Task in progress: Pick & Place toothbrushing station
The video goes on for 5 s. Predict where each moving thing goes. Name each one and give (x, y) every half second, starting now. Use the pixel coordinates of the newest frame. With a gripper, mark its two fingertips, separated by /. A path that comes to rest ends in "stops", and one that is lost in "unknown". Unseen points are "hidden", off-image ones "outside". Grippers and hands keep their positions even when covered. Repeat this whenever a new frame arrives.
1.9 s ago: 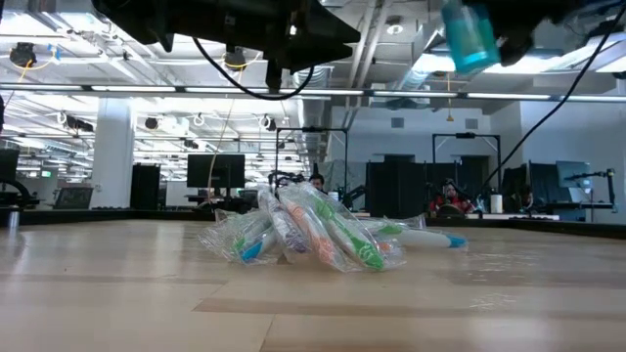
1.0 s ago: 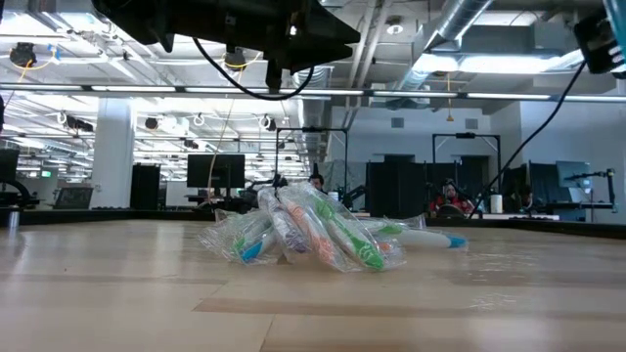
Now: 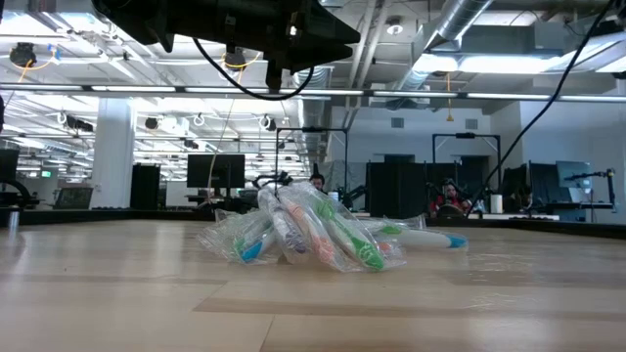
robot's left gripper: (354, 50)/(360, 39) (354, 50)/(360, 39) (354, 50)/(360, 39) (354, 50)/(360, 39) (354, 50)/(360, 39) (354, 50)/(360, 39) (354, 51)/(360, 39) (354, 51)/(360, 39) (354, 51)/(360, 39) (353, 58)/(360, 47) (338, 115)/(344, 104)
robot's right gripper: outside outside outside outside outside outside outside outside outside outside (576, 3)/(548, 29)

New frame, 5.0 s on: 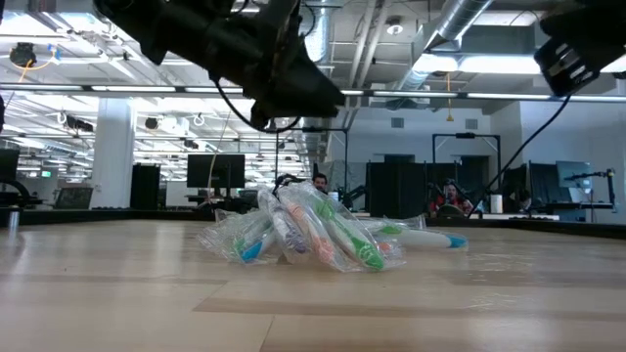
wrapped purple toothbrush: (283, 223) (283, 223) (283, 223) (283, 223) (283, 224) (283, 226) (285, 219) (288, 157) (335, 90) (355, 84) (414, 74)
robot's left gripper: (338, 115)/(344, 104) (300, 141)/(304, 132) (257, 164)/(261, 154) (263, 195)/(269, 186) (266, 204)/(272, 194) (271, 196)/(271, 195) (286, 178)/(286, 177) (294, 80)/(294, 80) (318, 4)/(318, 4) outside outside
robot's right gripper: (576, 3)/(548, 29) (543, 25)/(520, 48) (501, 15)/(484, 36) (496, 25)/(480, 44) (496, 26)/(480, 45) (496, 27)/(480, 45) (496, 27)/(480, 45) (494, 20)/(478, 40) (484, 7)/(468, 27) (467, 14)/(455, 32) (466, 9)/(453, 27)

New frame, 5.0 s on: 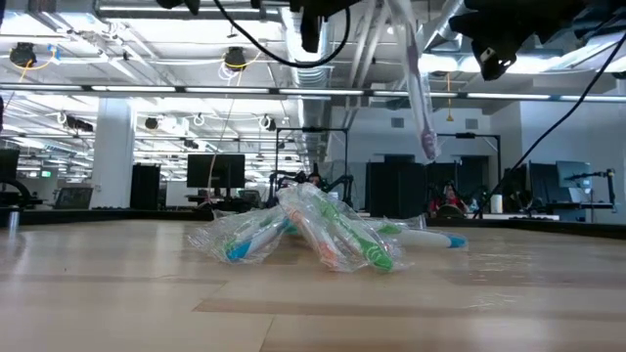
wrapped purple toothbrush: (414, 74) (439, 76) (445, 72) (441, 80) (437, 93) (452, 88) (474, 74) hidden hidden hidden hidden
robot's right gripper: (466, 9)/(453, 27) (464, 12)/(452, 30) (450, 23)/(439, 39) (442, 16)/(432, 33) (440, 20)/(434, 31) (439, 30)/(438, 31) outside outside outside outside outside

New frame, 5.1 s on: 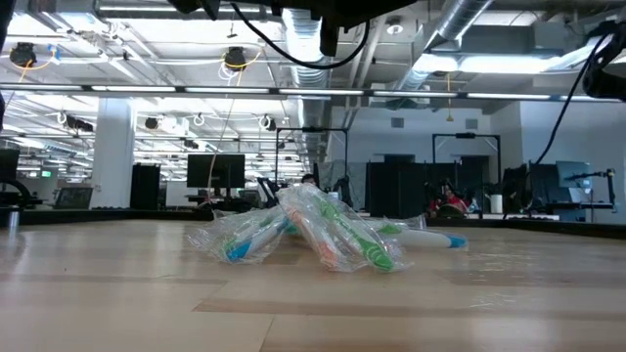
robot's left gripper: outside outside outside outside outside outside outside outside outside outside (411, 23)/(414, 16)

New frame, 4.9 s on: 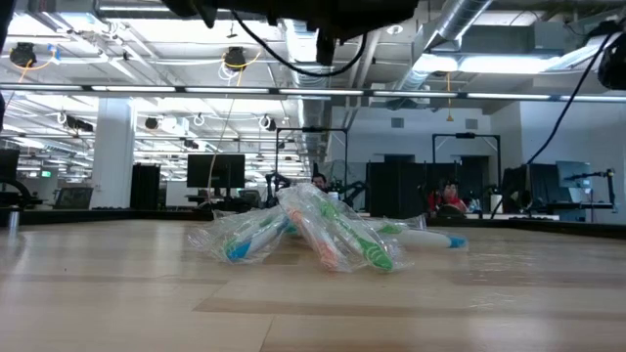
wrapped green toothbrush: (347, 228) (347, 228) (347, 228) (347, 228) (347, 228) (348, 229) (355, 233) (367, 237) (356, 178) (343, 120) (355, 85)
wrapped orange toothbrush: (313, 231) (313, 231) (313, 231) (313, 231) (313, 231) (313, 232) (314, 236) (318, 241) stops
robot's left gripper: (414, 14)/(417, 6) (395, 64)/(398, 57) (355, 137)/(358, 132) (325, 179)/(330, 172) (321, 184)/(325, 178) (321, 185)/(324, 178) (306, 199)/(309, 192) (306, 192)/(306, 192) (315, 102)/(315, 102) (309, 15)/(309, 14) outside
robot's right gripper: outside outside/(581, 41) outside/(550, 23) outside/(530, 15) outside/(530, 22) outside/(530, 24) outside/(530, 24) outside/(530, 24) outside/(529, 22) (535, 3)/(512, 32) (526, 8)/(505, 36)

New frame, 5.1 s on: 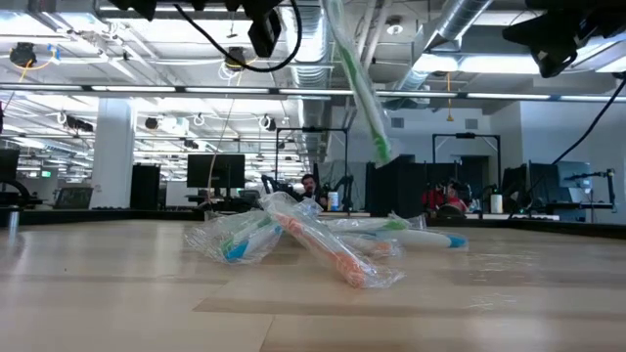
wrapped green toothbrush: (359, 79) (396, 81) (453, 64) (470, 56) (470, 55) (470, 59) (469, 66) (474, 67) (491, 52) (543, 21) hidden
robot's right gripper: (528, 7)/(506, 35) (527, 3)/(505, 31) outside/(503, 25) outside/(481, 26) (474, 1)/(457, 28) outside/(430, 24) outside/(427, 11) (433, 3)/(432, 5) outside outside outside

